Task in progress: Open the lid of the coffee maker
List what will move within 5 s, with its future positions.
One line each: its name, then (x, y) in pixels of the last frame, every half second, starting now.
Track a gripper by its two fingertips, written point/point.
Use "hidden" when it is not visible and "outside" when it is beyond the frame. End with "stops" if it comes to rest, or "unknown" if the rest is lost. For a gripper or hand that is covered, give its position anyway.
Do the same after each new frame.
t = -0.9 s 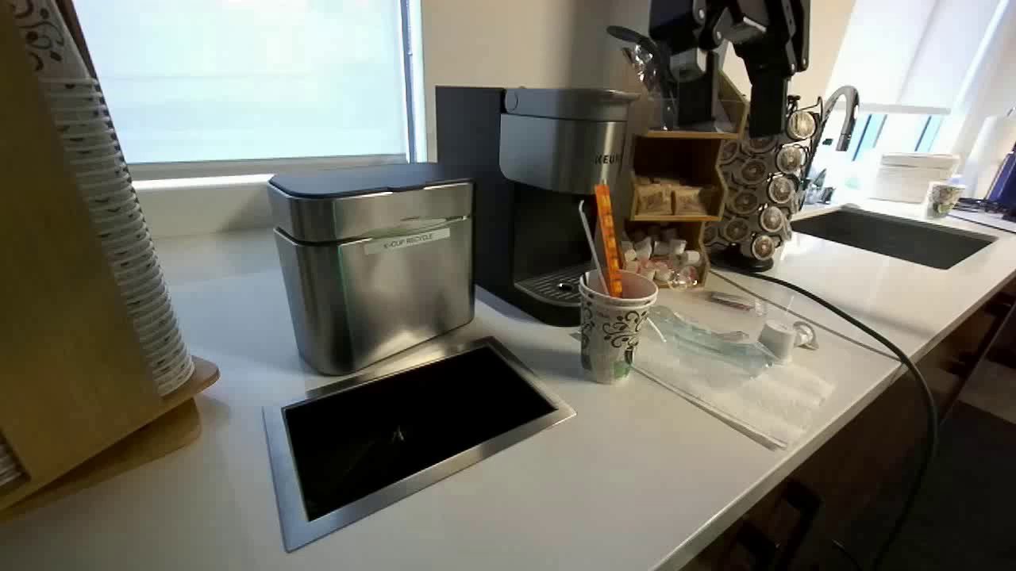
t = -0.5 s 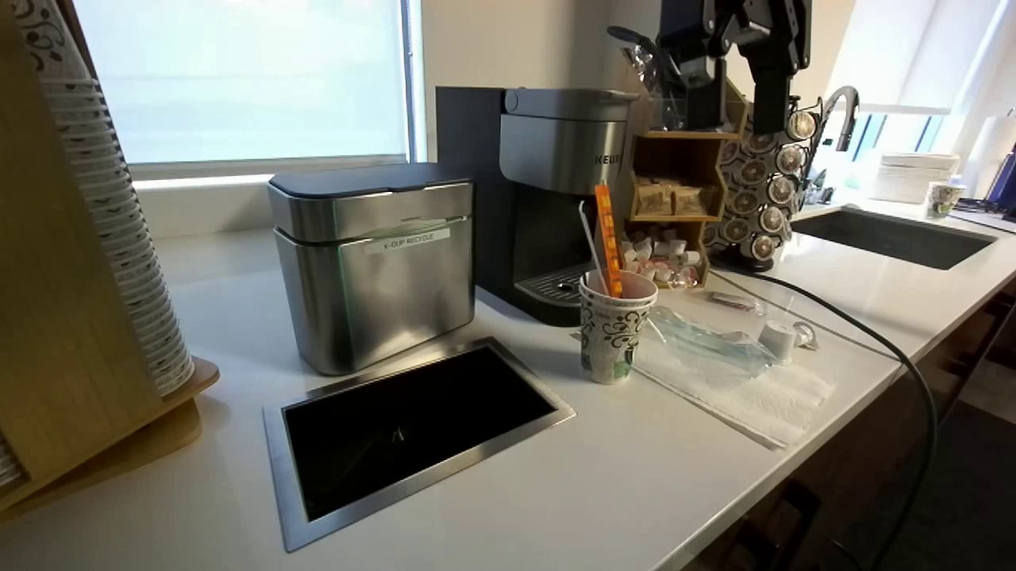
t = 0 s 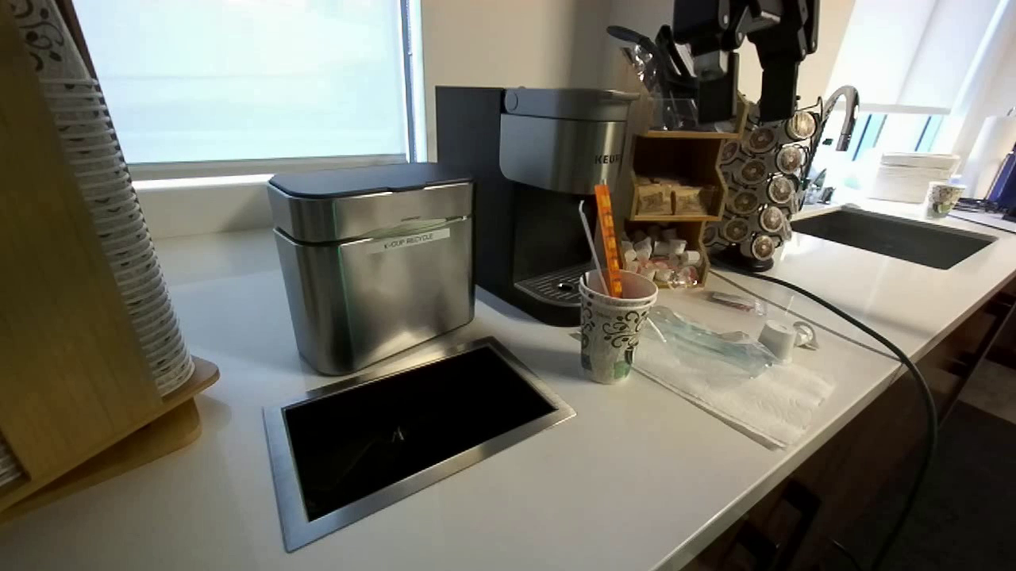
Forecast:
gripper: (774, 120)/(720, 122) (752, 68)/(674, 54) (785, 27)/(702, 6) (729, 43)/(646, 14) (711, 66)/(638, 26) (699, 55)/(635, 5) (678, 88)/(629, 28) (668, 89)/(627, 25) (638, 106)/(609, 38) (628, 106)/(605, 37) (617, 103)/(596, 34)

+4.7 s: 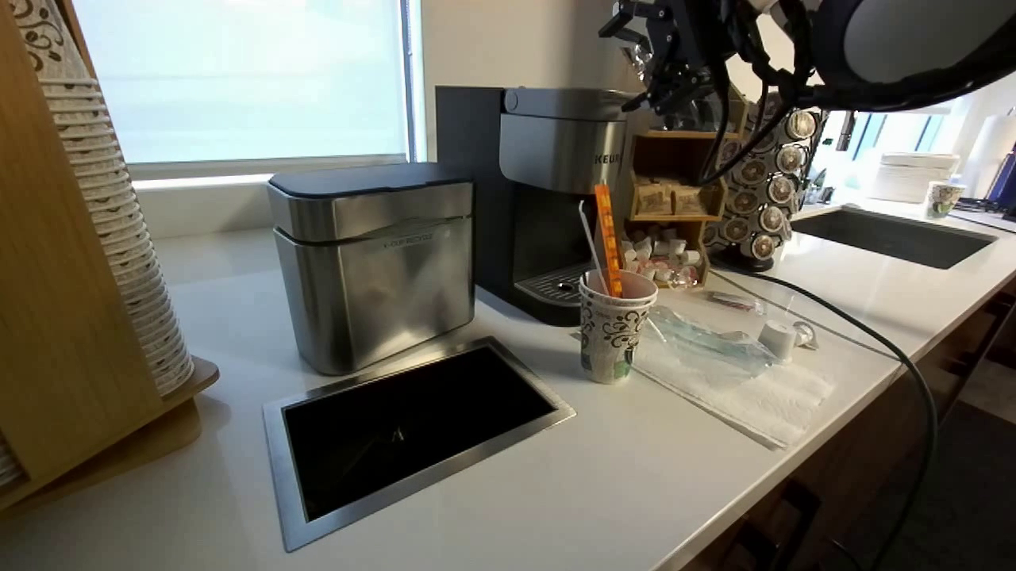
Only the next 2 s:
coffee maker lid with silver handle: (567, 102) (555, 79) (544, 59) stops
gripper: (623, 110)/(601, 41) (614, 93)/(595, 23) outside (640, 23)/outside (662, 78)/(612, 30)

